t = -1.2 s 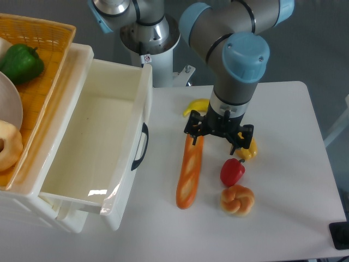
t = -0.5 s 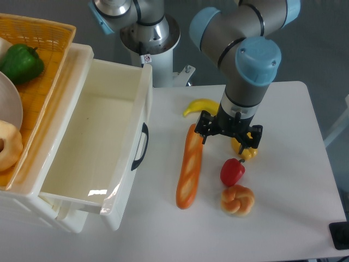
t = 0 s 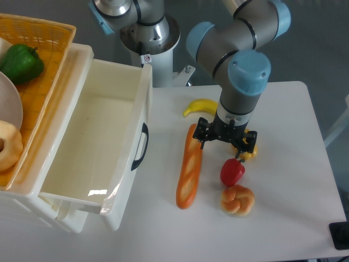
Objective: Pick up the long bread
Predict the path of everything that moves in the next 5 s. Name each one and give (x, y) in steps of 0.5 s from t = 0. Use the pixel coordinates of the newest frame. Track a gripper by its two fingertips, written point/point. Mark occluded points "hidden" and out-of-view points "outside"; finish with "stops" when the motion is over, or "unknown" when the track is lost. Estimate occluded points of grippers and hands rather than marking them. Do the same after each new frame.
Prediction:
long baguette bread: (190, 166) (190, 166) (190, 166) (190, 166) (190, 166) (190, 166) (190, 166) (190, 166) (196, 164) (202, 161) (208, 158)
gripper: (237, 155)/(205, 146) (223, 160)/(194, 151) (215, 173)/(187, 163) (209, 172)/(183, 162) (203, 173)/(177, 164) (201, 174)/(175, 165) (202, 176)/(176, 167) (193, 175)/(184, 172) (193, 177)/(193, 177) (198, 175)/(198, 175) (203, 166)/(203, 166)

